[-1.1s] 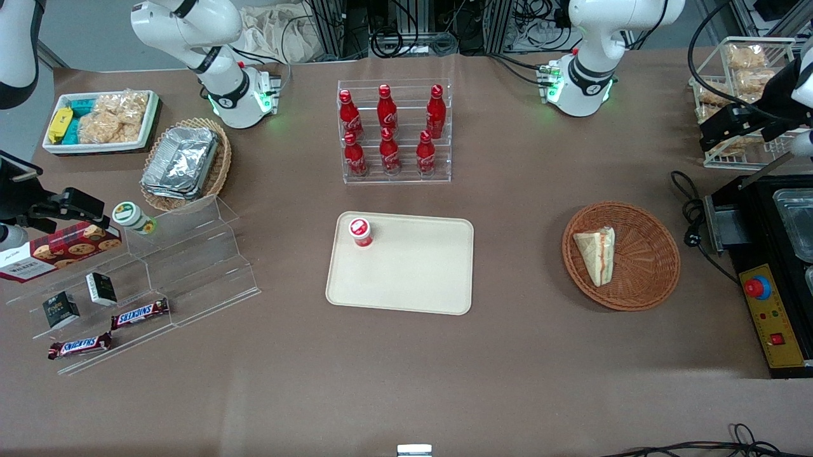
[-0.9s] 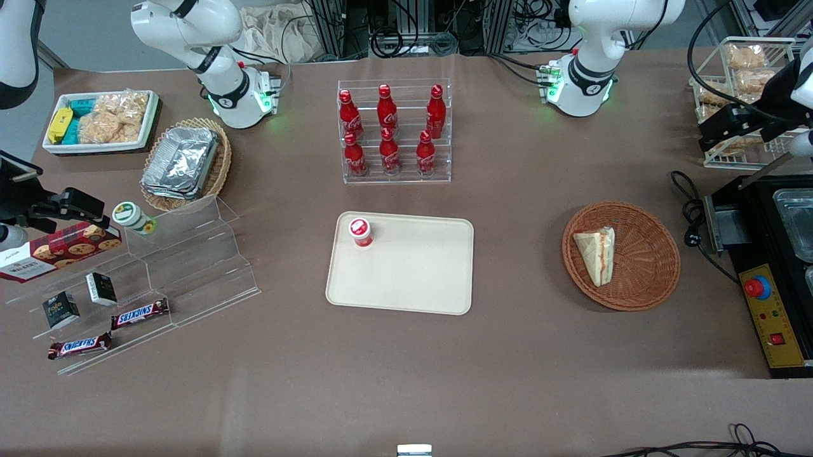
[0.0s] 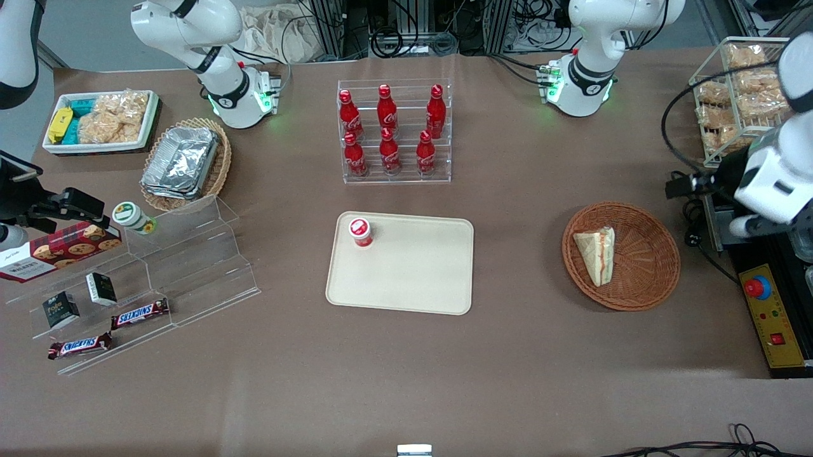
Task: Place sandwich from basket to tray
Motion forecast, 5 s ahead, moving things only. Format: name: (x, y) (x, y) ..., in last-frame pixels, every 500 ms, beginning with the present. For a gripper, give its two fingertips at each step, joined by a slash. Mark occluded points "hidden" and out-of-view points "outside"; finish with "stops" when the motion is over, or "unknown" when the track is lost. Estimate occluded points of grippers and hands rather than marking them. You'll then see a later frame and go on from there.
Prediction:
wrapped triangular sandwich: (596, 254) (596, 254) (596, 254) (596, 254) (600, 254) (632, 237) (634, 193) (573, 165) hidden hidden hidden
gripper: (669, 202)/(715, 194) (626, 240)/(664, 232) (600, 255)/(633, 247) (582, 260)/(612, 253) (591, 257)/(601, 254) (627, 244)/(637, 242) (642, 191)/(652, 190) (532, 161)/(541, 159) (468, 223)/(476, 221) (442, 254)/(449, 253) (441, 265)/(448, 263)

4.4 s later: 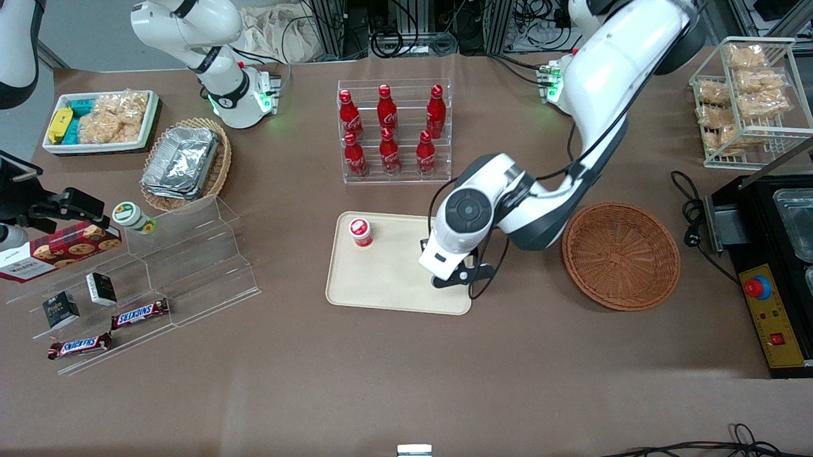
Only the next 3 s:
gripper: (445, 251)/(452, 249) (441, 263)/(447, 262) (431, 272)/(455, 264) (468, 254)/(506, 233) (542, 250)/(583, 225) (637, 234)/(686, 217) (682, 199)/(735, 191)

